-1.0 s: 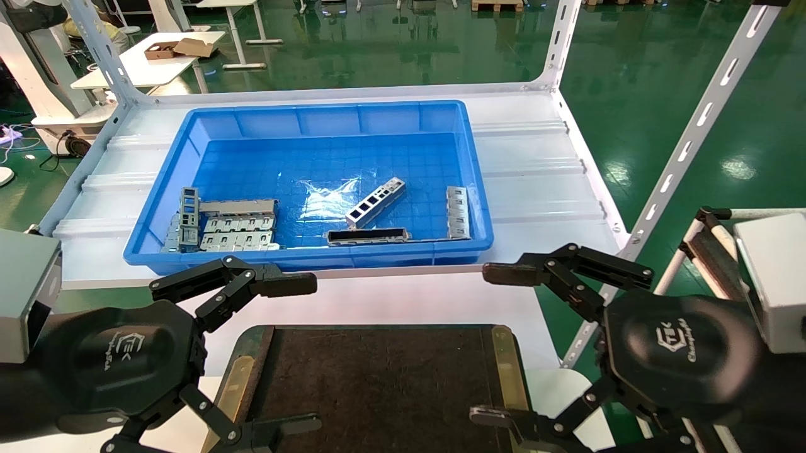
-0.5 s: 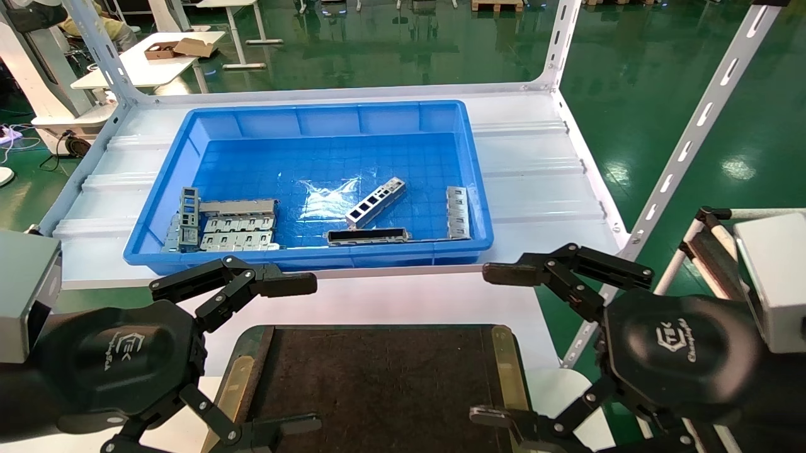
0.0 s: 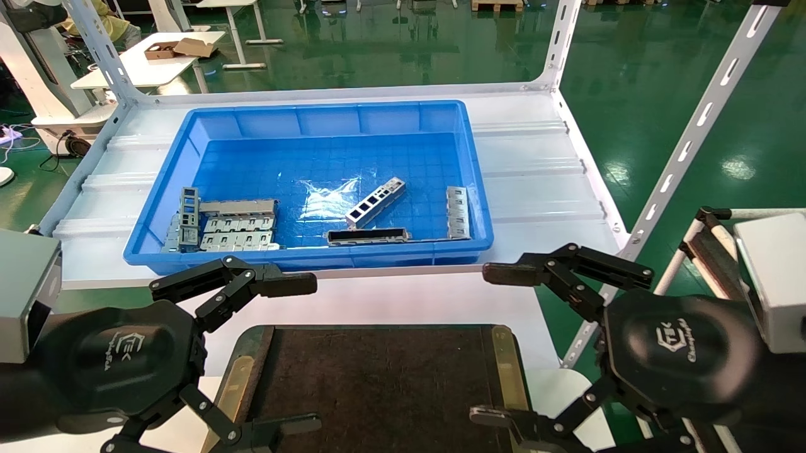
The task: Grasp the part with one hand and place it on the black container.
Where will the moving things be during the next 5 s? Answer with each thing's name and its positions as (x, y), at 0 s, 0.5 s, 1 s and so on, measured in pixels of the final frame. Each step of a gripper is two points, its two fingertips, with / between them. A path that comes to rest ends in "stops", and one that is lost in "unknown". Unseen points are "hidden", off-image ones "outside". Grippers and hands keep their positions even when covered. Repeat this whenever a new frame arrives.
slotted silver metal part: (375, 203) (375, 203) (375, 203) (375, 203) (375, 203) (375, 203) (375, 202) (374, 202) (373, 201) (378, 178) (384, 148)
robot's left gripper: (276, 404)/(281, 285) (280, 388)/(282, 275) (324, 281)/(308, 203) (365, 184)/(338, 135) (380, 160)/(348, 126) (375, 185)/(342, 156) (374, 201)/(343, 174) (373, 203)/(348, 183) (367, 199)/(356, 191) (366, 181)/(358, 176) (375, 147)/(367, 142)
robot's right gripper: (500, 405)/(505, 293) (500, 405)/(505, 293) (500, 405)/(505, 293) (500, 405)/(505, 293) (500, 405)/(505, 293) (500, 405)/(505, 293) (498, 402)/(503, 294) (489, 385)/(494, 305) (481, 359)/(484, 324) (480, 344)/(481, 337) (480, 343)/(480, 338)

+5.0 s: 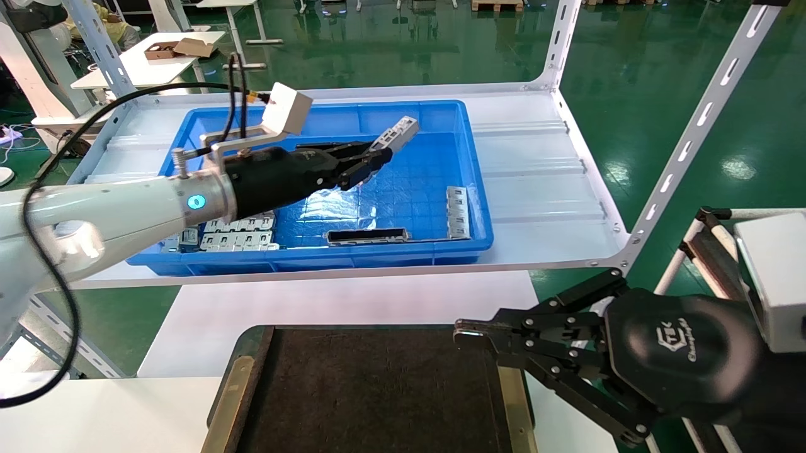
slotted silver metal part: (384, 148) (398, 205) (408, 344) (403, 379) (393, 381) (383, 383) (373, 385) (370, 388) stops
robot's left gripper: (375, 147)/(367, 142) (379, 188)/(374, 181) (382, 344)/(379, 333) (386, 390)/(380, 383) (375, 384)/(368, 382) (370, 388)/(362, 387) (363, 392)/(355, 392) (362, 392)/(354, 393) (354, 368)/(338, 368) (335, 371)/(306, 357) (299, 396)/(271, 358)
robot's right gripper: (480, 343)/(480, 338) (480, 343)/(480, 338) (480, 343)/(480, 338) (480, 343)/(480, 338) (480, 343)/(480, 338) (480, 343)/(480, 338) (480, 343)/(480, 338) (480, 344)/(480, 337) (480, 356)/(483, 326) (488, 382)/(492, 306) (497, 400)/(502, 295)

